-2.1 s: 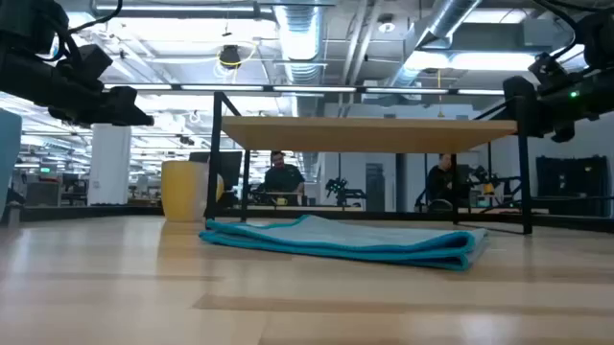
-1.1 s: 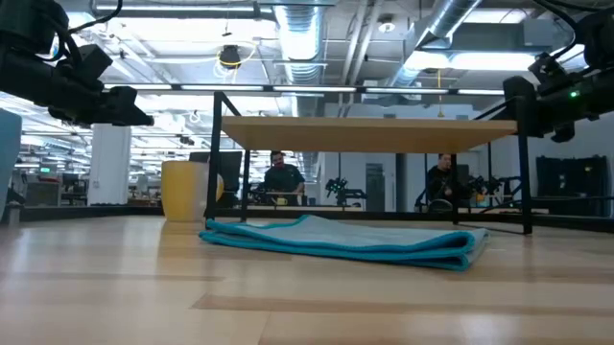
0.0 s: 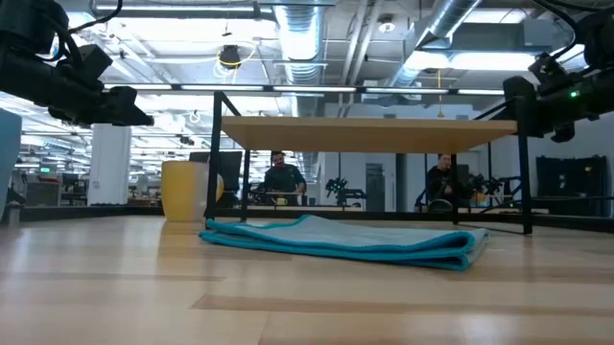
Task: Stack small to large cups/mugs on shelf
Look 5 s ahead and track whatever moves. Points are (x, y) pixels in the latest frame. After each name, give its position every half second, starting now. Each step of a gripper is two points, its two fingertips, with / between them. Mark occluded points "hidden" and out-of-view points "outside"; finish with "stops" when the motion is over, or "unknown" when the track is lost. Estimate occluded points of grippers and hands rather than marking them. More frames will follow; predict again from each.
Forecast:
robot's left gripper: (130, 121)/(150, 124) (129, 116)/(149, 123) (125, 118)/(145, 126) (124, 118)/(145, 126) (122, 121)/(145, 122) (160, 104)/(172, 94) (190, 97)/(199, 95) (174, 90)/(182, 93) (137, 89)/(129, 57) (86, 100)/(56, 63) (45, 118)/outside

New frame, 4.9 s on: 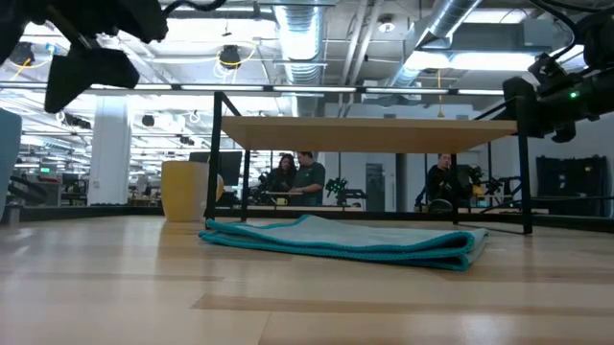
light blue cup: (5, 165) (5, 165) (6, 165) (9, 167) (36, 154) (130, 79) (226, 26) (262, 28) (276, 62) (274, 81) (271, 86)
robot's left gripper: (45, 111)/outside (13, 157)/outside outside outside (19, 181)/(19, 181) (148, 87)/(148, 87) (238, 6)/(238, 5) (262, 40)/(262, 40) (275, 74)/(275, 74) (270, 93)/(270, 93) (262, 103)/(262, 103)

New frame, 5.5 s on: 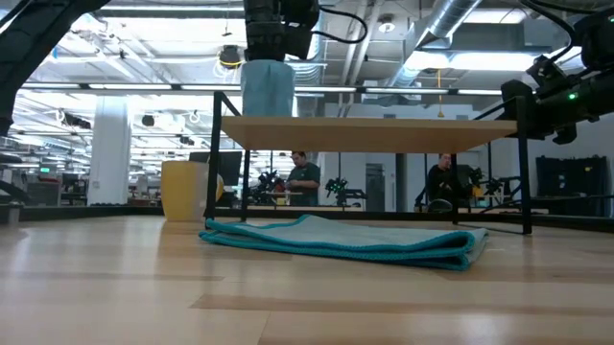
light blue cup: (268, 91) (274, 93) (277, 91) (280, 92) stops
robot's left gripper: (267, 105)/(267, 102) (285, 104)/(285, 101) (285, 103)/(286, 100) (284, 104)/(284, 102) (289, 103)/(290, 102) (289, 103)/(290, 101) (285, 98)/(287, 91) (277, 67)/(278, 59) outside outside (171, 44)/(189, 46)

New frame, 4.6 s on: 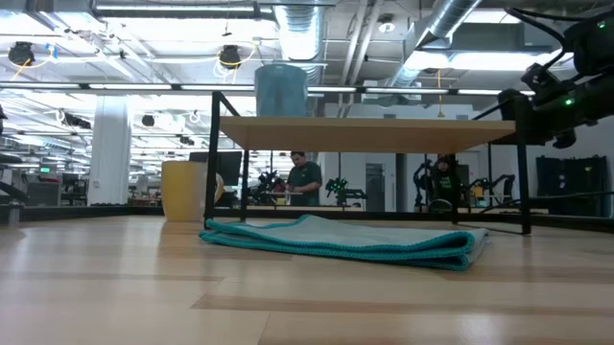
robot's left gripper: outside (175, 52)/(193, 53) (165, 71)/(184, 70) (170, 103)/(189, 102) (176, 103)/(194, 102) (165, 103)/(187, 102) (160, 124)/(183, 120) (166, 161)/(189, 157) (153, 169)/(177, 167) (160, 169)/(179, 166) (160, 180)/(176, 179)
robot's right gripper: (482, 140)/(490, 143) (484, 142)/(492, 144) (497, 98)/(504, 100) (497, 95)/(505, 100) stops

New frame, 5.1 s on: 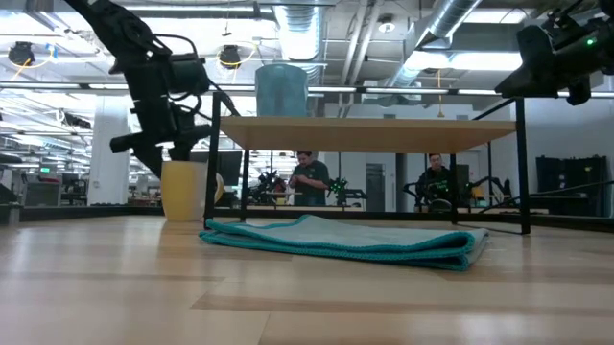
yellow and white mug: (188, 191) (192, 191) (193, 189) (201, 122) (240, 44) (278, 43) (317, 42) (348, 45) (352, 66) (355, 87) (356, 91)
robot's left gripper: (168, 182)/(183, 181) (173, 182)/(183, 181) (180, 179)/(181, 179) (190, 115)/(190, 115) (228, 43)/(228, 43) (282, 33)/(282, 33) (316, 41)/(316, 41) (341, 57)/(341, 57) (341, 83)/(342, 83) (346, 98)/(346, 98) (345, 99)/(345, 98)

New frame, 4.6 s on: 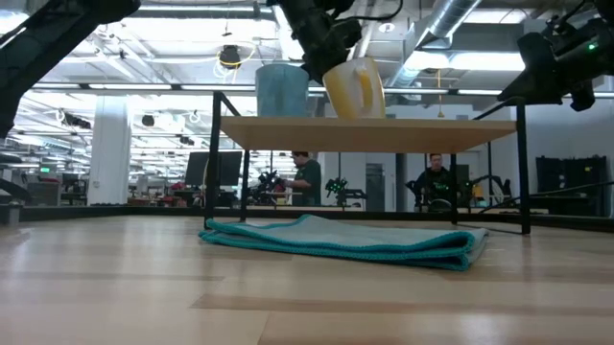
robot's left gripper: (345, 98)/(345, 98) (345, 98)/(346, 98) (349, 96)/(350, 95) (350, 96)/(351, 95) (348, 97)/(352, 93) (353, 94)/(359, 89) (357, 91)/(362, 86) (356, 92)/(360, 86) (356, 92)/(359, 87) (355, 93)/(355, 89) (354, 94)/(354, 91)

